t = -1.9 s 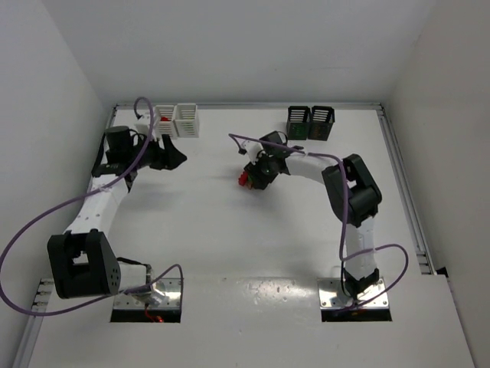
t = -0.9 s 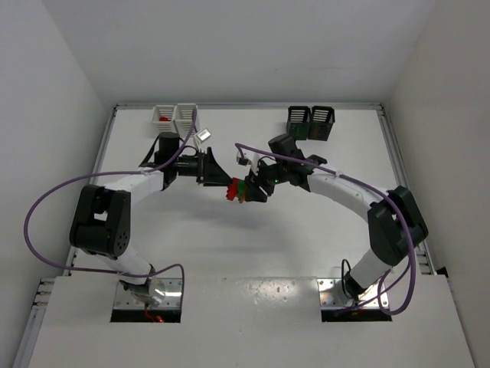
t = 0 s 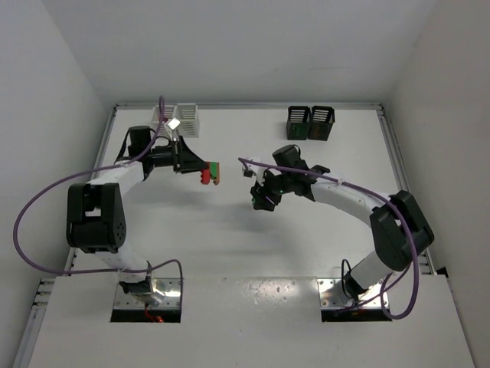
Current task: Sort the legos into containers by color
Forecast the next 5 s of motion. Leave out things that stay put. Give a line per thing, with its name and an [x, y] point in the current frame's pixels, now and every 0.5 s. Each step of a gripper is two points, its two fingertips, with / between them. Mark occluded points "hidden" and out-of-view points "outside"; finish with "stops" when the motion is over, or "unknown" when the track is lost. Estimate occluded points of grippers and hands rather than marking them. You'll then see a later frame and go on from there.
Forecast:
red lego brick: [205, 174] [201, 175] [189, 168] [187, 164] [188, 164] [198, 171] [205, 179] [209, 186] stops
bright green lego brick: [213, 171] [210, 171] [197, 164] [195, 160] [196, 159] [207, 167] [214, 176] [218, 183] stops
orange lego plate: [217, 173] [214, 173] [201, 166] [199, 162] [200, 160] [210, 169] [218, 179] [223, 186] stops
robot's left gripper: [208, 168]/[209, 165] [205, 170]/[207, 170] [183, 154]/[188, 156] [184, 156]/[189, 157] [186, 154]/[191, 156] [195, 158]/[200, 160] [211, 173]/[212, 176] [213, 175]/[214, 179] stops
robot's right gripper: [254, 206]/[257, 195] [255, 193]/[260, 183] [248, 129]/[257, 122] [296, 116]/[307, 113] [295, 113]/[310, 110] [277, 119]/[289, 115] [248, 154]/[247, 150] [235, 175]/[231, 172] [228, 184]/[225, 182] stops

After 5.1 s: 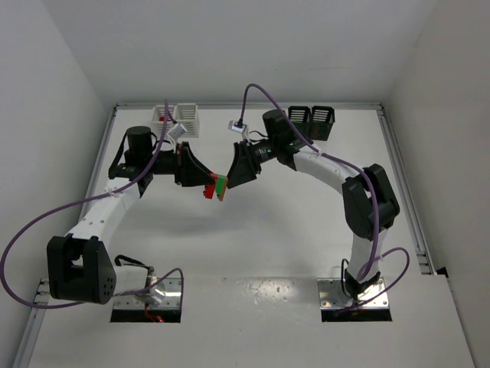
red lego brick: [210, 187] [210, 187] [211, 187] [210, 187] [201, 177] [175, 122] [161, 114] [159, 104] [163, 113] [165, 119] [165, 119]
bright green lego brick: [220, 186] [220, 186] [220, 186] [224, 188] [234, 191] [239, 188] [243, 185] [244, 184] [245, 183] stops
orange lego plate: [224, 189] [224, 189] [224, 189] [227, 192] [238, 196] [242, 192] [247, 190] [248, 189] stops
robot's left gripper: [215, 177]/[215, 180] [215, 177]/[215, 180] [215, 177]/[216, 181] [211, 175]/[212, 178] [206, 173]/[207, 177] [166, 103]/[175, 104] [153, 104]/[161, 103] [153, 98]/[160, 96] [150, 99]/[165, 96] [213, 142]/[218, 149] [240, 176]/[241, 185]
robot's right gripper: [227, 186]/[224, 183] [226, 185]/[224, 182] [225, 185]/[224, 183] [232, 190]/[231, 188] [240, 192]/[240, 189] [245, 188]/[245, 185] [249, 187]/[249, 184] [249, 187]/[250, 184] [250, 186]/[250, 183] [254, 181]/[255, 178] [253, 183]/[253, 179]

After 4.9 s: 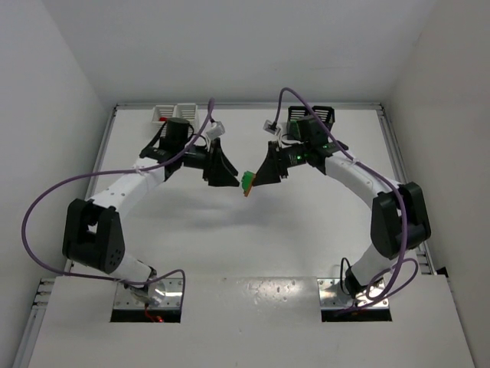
bright green lego brick: [247, 180] [247, 181] [247, 183] [223, 163] [221, 160] [221, 159] [221, 159] [226, 166] [239, 200] [250, 220] [254, 222]
orange lego plate: [250, 186] [250, 187] [249, 189] [257, 185] [299, 117] [320, 115] [322, 127] [322, 130] hidden hidden [322, 130]
robot's left gripper: [238, 174]/[240, 184] [248, 180]/[248, 188] [247, 180]/[247, 185] [224, 160]/[225, 164] [221, 157]/[224, 162] [221, 156]/[224, 161] [221, 155]/[224, 160] [228, 164]/[228, 168] [242, 192]/[240, 195] [252, 217]/[250, 220] [258, 221]/[256, 224]
robot's right gripper: [253, 182]/[253, 179] [253, 184]/[252, 181] [252, 187]/[252, 183] [261, 184]/[261, 181] [301, 113]/[307, 111] [323, 106]/[331, 105] [319, 108]/[335, 107] [283, 134]/[289, 125] [280, 174]/[278, 156] [276, 204]/[268, 185] [271, 220]/[260, 202]

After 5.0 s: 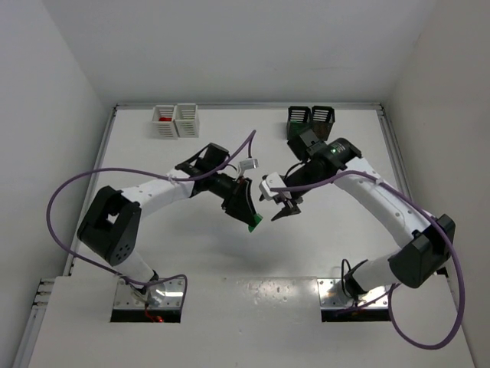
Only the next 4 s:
bright green lego brick: [254, 222] [255, 222] [254, 221] [258, 207] [272, 166] [286, 126] [293, 109] [298, 110] hidden
robot's left gripper: [258, 222]/[256, 224] [259, 221]/[257, 223] [259, 221]/[257, 223] [259, 218]/[255, 223] [211, 168]/[215, 177] [181, 160]/[191, 167] [175, 161]/[188, 164] [170, 158]/[186, 160] [162, 153]/[181, 155]
robot's right gripper: [271, 219]/[260, 202] [268, 226]/[256, 210] [260, 224]/[254, 215] [257, 223]/[252, 217] [262, 206]/[261, 200] [286, 125]/[290, 122] [295, 112]/[300, 110] [302, 110]/[309, 107] [295, 115]/[313, 108]

